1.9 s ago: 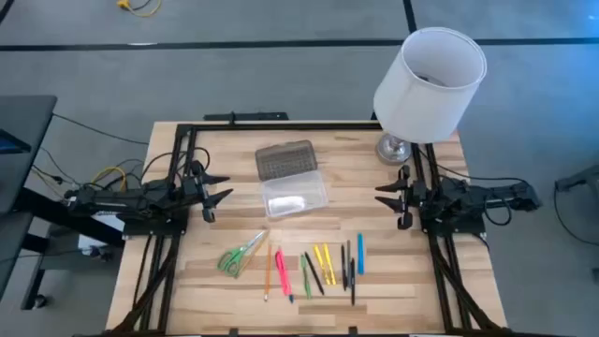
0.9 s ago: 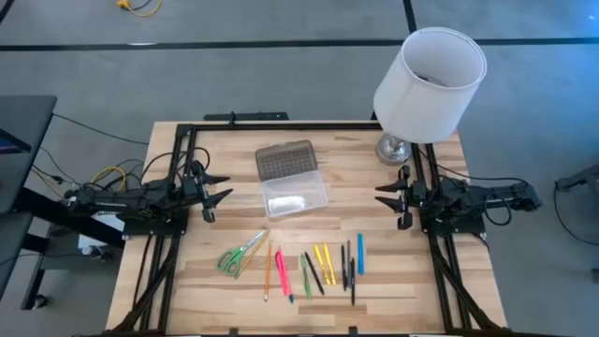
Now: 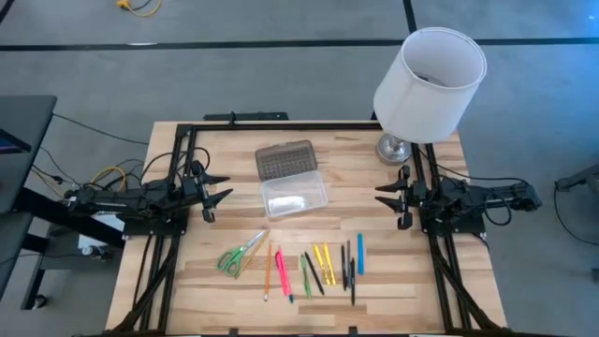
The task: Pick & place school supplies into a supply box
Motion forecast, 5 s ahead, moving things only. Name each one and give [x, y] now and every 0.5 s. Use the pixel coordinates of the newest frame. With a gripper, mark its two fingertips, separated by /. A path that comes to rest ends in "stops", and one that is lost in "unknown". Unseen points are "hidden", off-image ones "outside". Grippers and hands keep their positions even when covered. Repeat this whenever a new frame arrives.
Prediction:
robot's left gripper: [231, 179]/[233, 189] [231, 179]/[233, 189] [231, 179]/[233, 189] [232, 184]/[233, 195] [222, 180]/[223, 192] [202, 172]/[203, 185] [222, 212]/[218, 224] [238, 226]/[232, 237] [238, 228]/[232, 238] [240, 222]/[236, 233] [240, 221]/[236, 232]
robot's right gripper: [375, 197]/[375, 190] [375, 197]/[375, 190] [375, 196]/[375, 188] [378, 193]/[378, 185] [401, 177]/[401, 169] [393, 173]/[393, 164] [342, 173]/[343, 164] [313, 192]/[316, 186] [329, 218]/[333, 214] [341, 232]/[346, 229] [348, 243]/[353, 239]

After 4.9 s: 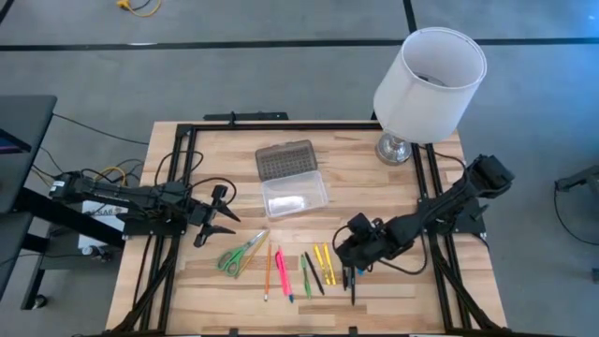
blue marker: [360, 254] [360, 254] [362, 254] [363, 254] [364, 254] [369, 252] [370, 250] [364, 243] [344, 222] [318, 199] [304, 189]
robot's right gripper: [344, 243]/[349, 239] [353, 248]/[359, 244] [357, 249]/[362, 246] [359, 254]/[364, 251] [363, 253]/[367, 251] [365, 244]/[367, 243] [364, 241]/[366, 239] [357, 234]/[359, 232] [337, 217]/[338, 215] [301, 188]/[302, 185] [299, 189]/[300, 186]

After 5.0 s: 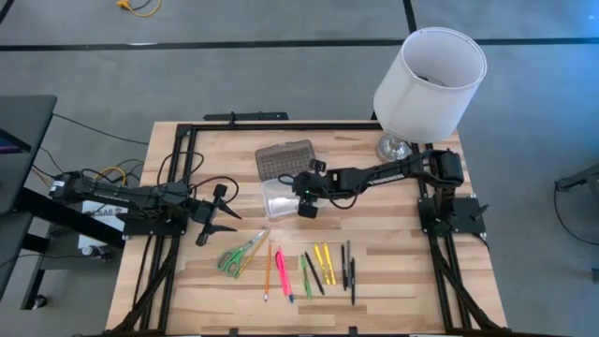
yellow pencil: [253, 254] [253, 254] [253, 254] [253, 254] [253, 255] [254, 256] [253, 256] [258, 262] [263, 268] [267, 273] [267, 273]
robot's left gripper: [242, 219]/[238, 230] [243, 214]/[240, 225] [246, 218]/[244, 228] [244, 239]/[242, 249] [233, 253]/[232, 263] [231, 257]/[231, 267] [232, 262]/[232, 272] [230, 265]/[230, 275] [229, 265]/[229, 275] [228, 247]/[230, 256] [229, 239]/[230, 249]
robot's right gripper: [299, 189]/[300, 186] [297, 188]/[299, 179] [303, 205]/[304, 195] [323, 203]/[325, 196] [328, 208]/[330, 200] stops

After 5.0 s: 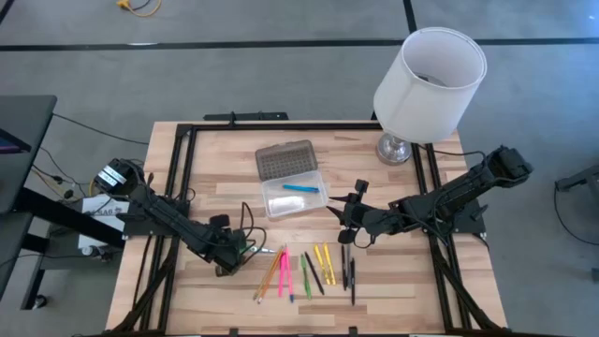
green-handled scissors: [246, 248] [247, 245] [246, 242] [244, 238] [243, 235] [249, 228] [267, 212] [279, 202] [283, 200] [287, 198] [290, 197]
robot's left gripper: [229, 239]/[230, 249] [230, 242]/[230, 248] [226, 236]/[228, 241] [227, 235]/[228, 240] [227, 234]/[228, 238] [225, 232]/[226, 237] [243, 215]/[244, 220] [270, 194]/[272, 199] [276, 189]/[278, 194] stops

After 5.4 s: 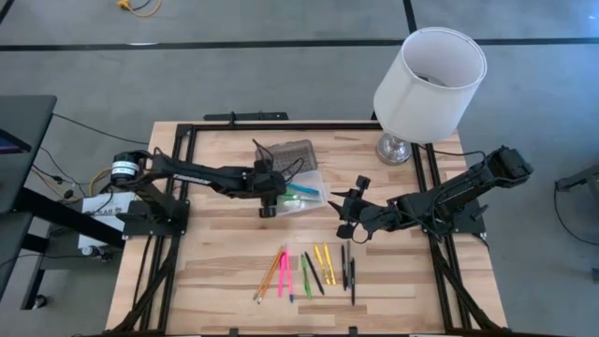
black pen: [353, 281] [353, 281] [353, 281] [353, 281] hidden hidden hidden hidden hidden hidden [373, 277]
robot's left gripper: [279, 184]/[279, 195] [264, 215]/[261, 227] [243, 209]/[242, 222] [236, 202]/[236, 216] stops
robot's right gripper: [328, 201]/[331, 194] [332, 221]/[334, 214] [333, 252]/[336, 246] [348, 267]/[353, 262] [351, 279]/[357, 275] [351, 284]/[357, 280] [351, 282]/[356, 278] [355, 280]/[361, 275] [363, 284]/[369, 280] [364, 282]/[367, 281] [377, 275]/[378, 274]

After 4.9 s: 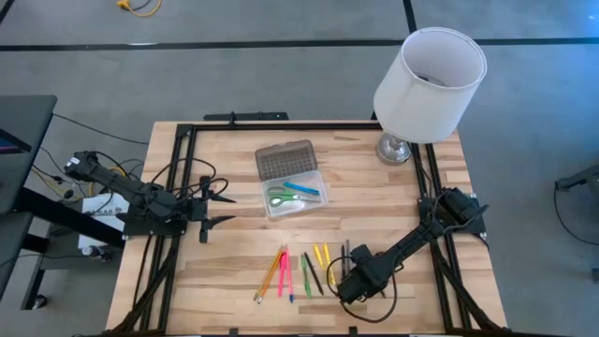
black pen: [372, 278] [381, 269] hidden hidden hidden hidden [299, 191] stops
robot's left gripper: [236, 202]/[236, 216] [236, 202]/[236, 216] [236, 202]/[236, 216] [236, 202]/[236, 216] [236, 203]/[236, 216] [240, 205]/[239, 218] [240, 205]/[240, 219] [241, 205]/[240, 218] [249, 222]/[248, 235] [265, 259]/[258, 271] [272, 268]/[266, 277]
robot's right gripper: [375, 276]/[376, 275] [386, 265]/[386, 265] [370, 247]/[370, 246] [326, 204]/[327, 204] [300, 186]/[301, 185] [297, 189]/[298, 186] [301, 194]/[303, 187] [340, 213]/[345, 208] [369, 230]/[375, 227] stops

